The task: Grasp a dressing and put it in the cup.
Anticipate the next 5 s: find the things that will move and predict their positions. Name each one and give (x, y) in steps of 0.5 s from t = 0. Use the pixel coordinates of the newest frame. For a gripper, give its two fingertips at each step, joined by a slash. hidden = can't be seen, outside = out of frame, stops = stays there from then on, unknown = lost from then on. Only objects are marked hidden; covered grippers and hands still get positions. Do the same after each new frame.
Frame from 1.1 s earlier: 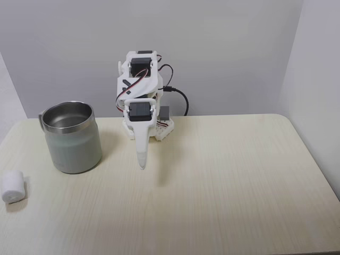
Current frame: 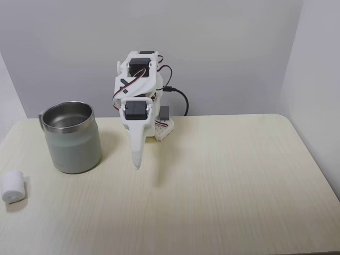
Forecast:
white gauze roll: (13, 186) (13, 186) (13, 186) (13, 186) (13, 186) (13, 186) (13, 186) (16, 172) (33, 146) (49, 119) (65, 93)
white robot gripper: (137, 169)/(138, 164) (130, 121)/(132, 118) (67, 119)/(85, 120) (17, 134)/(46, 133) (0, 167)/(25, 158) (0, 185)/(18, 174) (0, 199)/(24, 183) (10, 182)/(23, 169) (25, 155)/(39, 145) (41, 129)/(55, 120) (56, 102)/(71, 95)

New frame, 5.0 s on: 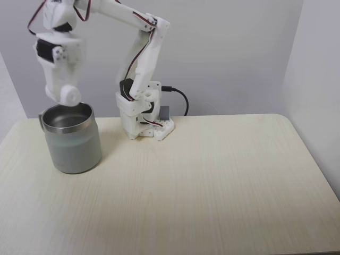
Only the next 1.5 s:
white robot gripper: (56, 102)/(71, 95) (56, 107)/(72, 100) (57, 111)/(73, 105) (57, 115)/(74, 109)

